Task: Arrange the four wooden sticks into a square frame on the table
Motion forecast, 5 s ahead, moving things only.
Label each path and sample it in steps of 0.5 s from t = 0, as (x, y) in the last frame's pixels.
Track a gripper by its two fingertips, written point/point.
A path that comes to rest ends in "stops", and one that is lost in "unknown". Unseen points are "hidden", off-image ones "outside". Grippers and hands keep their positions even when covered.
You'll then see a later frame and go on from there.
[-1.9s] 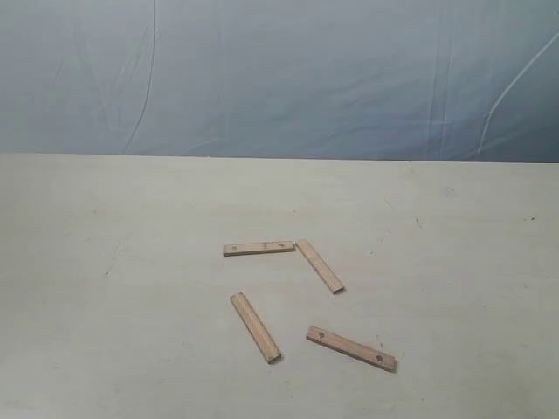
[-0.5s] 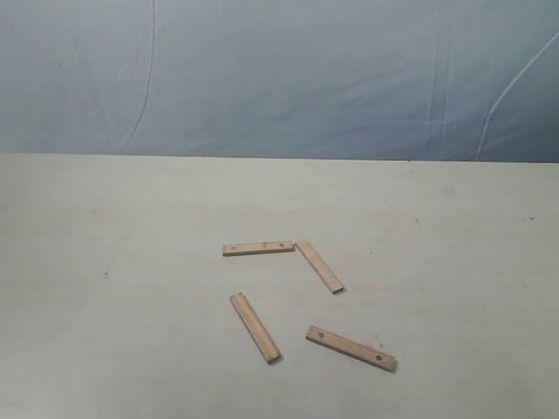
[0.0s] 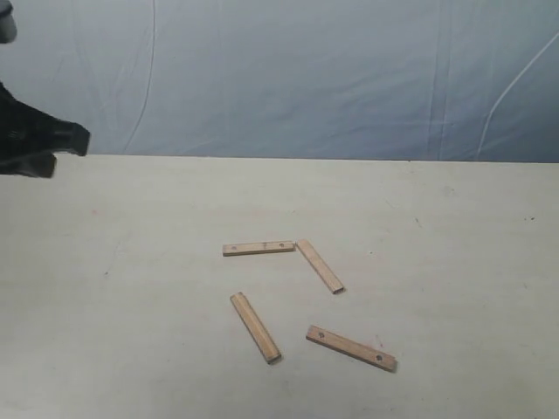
plain wooden stick: (256, 328) (256, 328) (256, 328) (256, 328) (256, 328) (231, 305) (226, 269) (236, 270) (230, 272) (219, 270) (208, 268)
wooden stick with two dots: (259, 249) (259, 249) (259, 249) (259, 249) (259, 249) (259, 249) (259, 249) (260, 251) (256, 251) (247, 249) (237, 248)
robot's left gripper: (45, 168)/(52, 169) (171, 274)/(205, 275) (235, 314)/(267, 309) (224, 328)/(270, 313) (226, 332)/(269, 317) (222, 293)/(239, 291) (216, 255)/(233, 254) (227, 256)/(243, 255) (229, 266)/(244, 263) (222, 253)/(237, 252) (200, 259)/(216, 260)

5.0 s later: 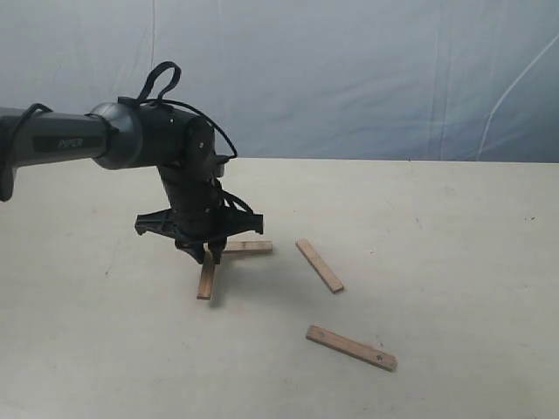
robot's left gripper: (200, 259)/(216, 260) (193, 259)/(230, 259) (175, 220)/(175, 220) (105, 211)/(105, 211) outside outside (1, 302)/(1, 302) stops
robot's right gripper: outside outside outside outside outside outside (426, 138)/(426, 138) (458, 175)/(458, 174) (297, 254)/(328, 241) (295, 276)/(325, 263) (301, 268)/(315, 264)

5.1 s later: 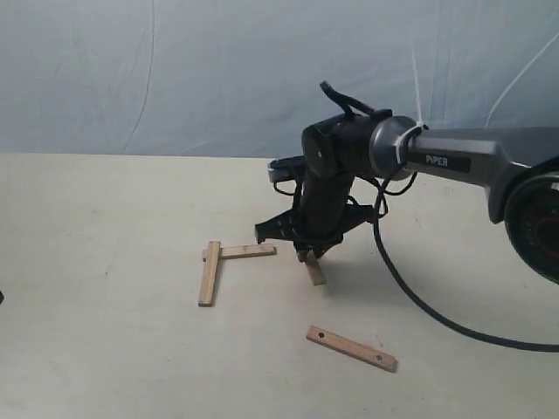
plain wooden stick: (211, 273) (211, 273) (211, 273) (221, 271) (255, 255) (329, 295) (327, 316) (284, 273) (263, 279) stops
wooden stick with two dots: (240, 251) (240, 251) (239, 252) (247, 249) (279, 230) (361, 272) (358, 300) (310, 252) (286, 259) stops
plain wooden stick: (310, 258) (268, 262) (265, 273) (273, 265) (311, 244) (392, 303) (386, 327) (338, 271) (314, 273) stops
wooden stick with two dots: (351, 348) (351, 348) (351, 348) (351, 348) (351, 348) (351, 348) (348, 347) (311, 295) (288, 299) stops
robot's right gripper: (299, 258)/(314, 255) (258, 260)/(274, 259) (254, 271)/(270, 271) (258, 265)/(273, 264) (301, 241)/(317, 239) (377, 293)/(396, 296) (374, 323)/(391, 328) (331, 253)/(348, 253) (303, 275)/(319, 274) (290, 273)/(325, 274) (346, 250)/(346, 250)

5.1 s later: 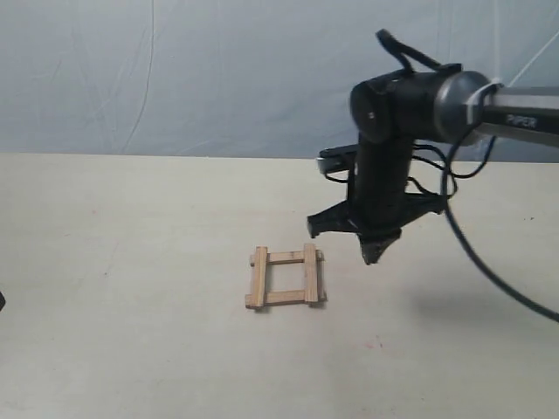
robot's left gripper: (2, 302)/(2, 302) (2, 301)/(2, 301) (2, 301)/(2, 301) (2, 301)/(2, 301) (3, 302)/(3, 302) (3, 303)/(3, 303) (2, 297)/(3, 297) outside outside stops
robot's right gripper: (369, 259)/(369, 259) outside outside outside outside outside outside stops

